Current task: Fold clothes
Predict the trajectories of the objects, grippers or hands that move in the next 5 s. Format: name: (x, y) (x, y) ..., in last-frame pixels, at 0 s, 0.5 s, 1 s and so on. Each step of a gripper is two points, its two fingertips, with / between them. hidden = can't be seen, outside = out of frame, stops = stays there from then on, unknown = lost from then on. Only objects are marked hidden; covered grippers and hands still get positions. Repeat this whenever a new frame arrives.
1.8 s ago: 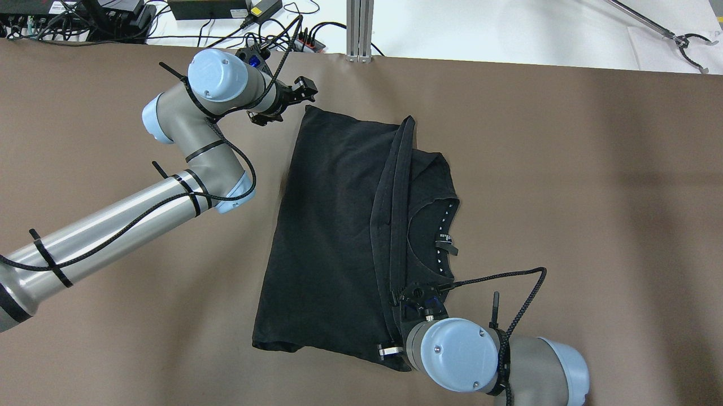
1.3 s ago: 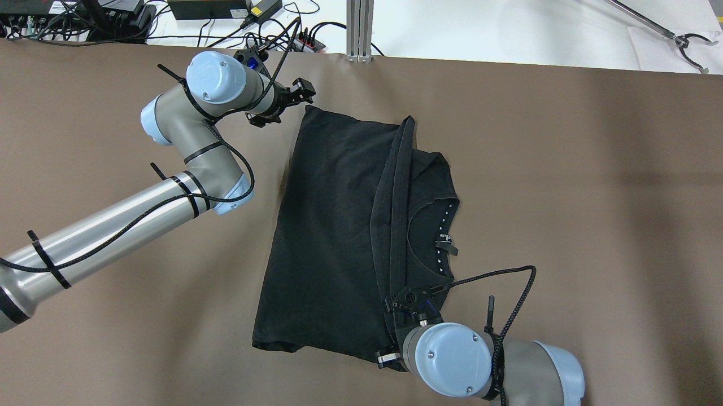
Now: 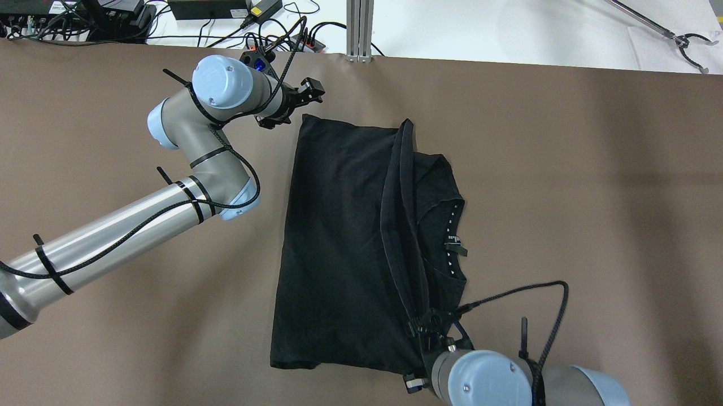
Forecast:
black t-shirt: (363, 248) (367, 263) (372, 277) (374, 283) (374, 283) (374, 283) (374, 283) (375, 284) (378, 287) stops
robot's left gripper: (291, 119)/(320, 100) (296, 121)/(324, 101) (296, 122)/(325, 102) (296, 122)/(325, 102) (298, 124)/(327, 105) (300, 126)/(329, 106) (302, 128)/(331, 110) (303, 131)/(332, 113) (306, 136)/(335, 117) stops
robot's right gripper: (430, 367)/(431, 366) outside outside (394, 356)/(439, 350) (406, 346)/(427, 341) (402, 353)/(417, 349) (398, 358)/(413, 354) (405, 358)/(415, 355) (419, 359)/(420, 359) (441, 365)/(441, 365) (450, 367)/(453, 366)

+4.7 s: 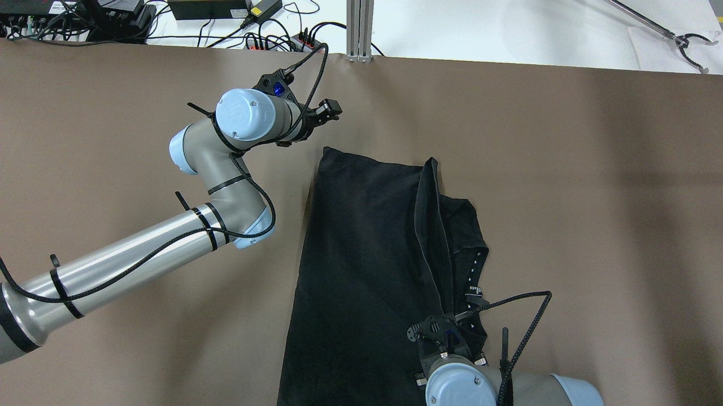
robot's right gripper: (450, 366)/(450, 366) (443, 368)/(458, 364) (421, 320)/(464, 310) (426, 259)/(464, 248) (475, 234)/(510, 219) (481, 226)/(518, 213) (437, 258)/(475, 276) (428, 360)/(455, 391) (424, 401)/outside (425, 404)/outside (428, 405)/outside

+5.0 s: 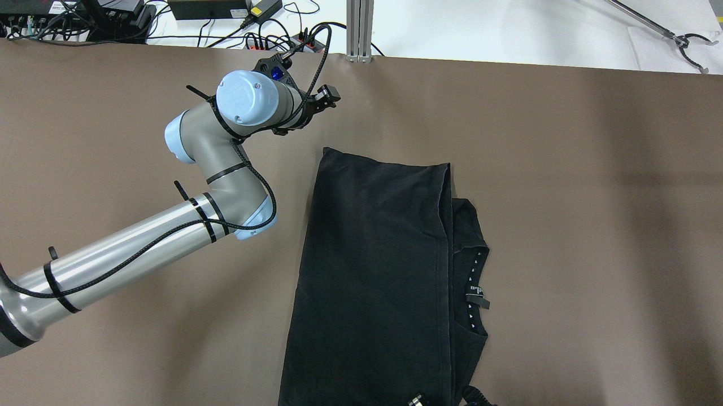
black t-shirt: (382, 290) (382, 290) (382, 290) (382, 290) (382, 290) (382, 290) (382, 290) (382, 290) (382, 289) (383, 281) (386, 263)
robot's left gripper: (303, 124)/(333, 104) (302, 123)/(332, 104) (297, 133)/(327, 113) (273, 230)/(303, 207) (260, 331)/(288, 309) (260, 400)/(287, 382) outside/(288, 397) outside/(287, 399) (282, 405)/(286, 403) (289, 389)/(290, 388) (301, 294)/(302, 293)
robot's right gripper: (428, 405)/outside outside (430, 404)/outside (430, 403)/(432, 405) outside outside outside outside outside (432, 397)/(433, 399) (439, 333)/(441, 335)

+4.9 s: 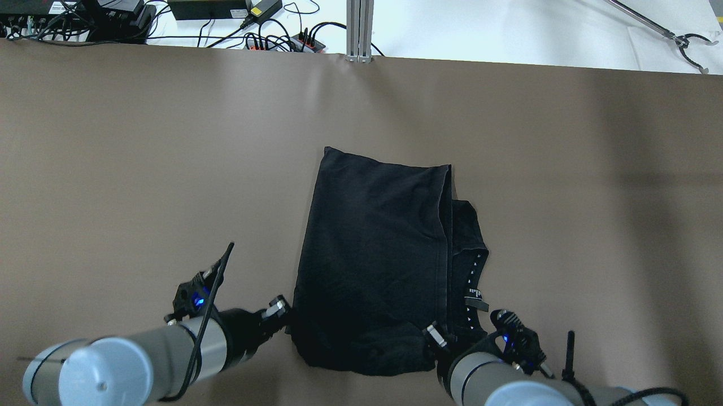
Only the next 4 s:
black t-shirt: (385, 267) (389, 244) (394, 222) (402, 200) (406, 192) stops
robot's left gripper: (297, 313)/(298, 312) (316, 211)/(317, 210) (319, 164)/(320, 163) (327, 124)/(328, 123) (313, 118)/(334, 97) (274, 110)/(307, 94) (135, 110)/(177, 113) outside outside
robot's right gripper: (436, 347)/(438, 349) (446, 269)/(448, 271) (457, 209)/(458, 210) (460, 156)/(462, 157) (463, 128)/(486, 144) (517, 118)/(553, 130) (630, 125)/(673, 119) outside outside

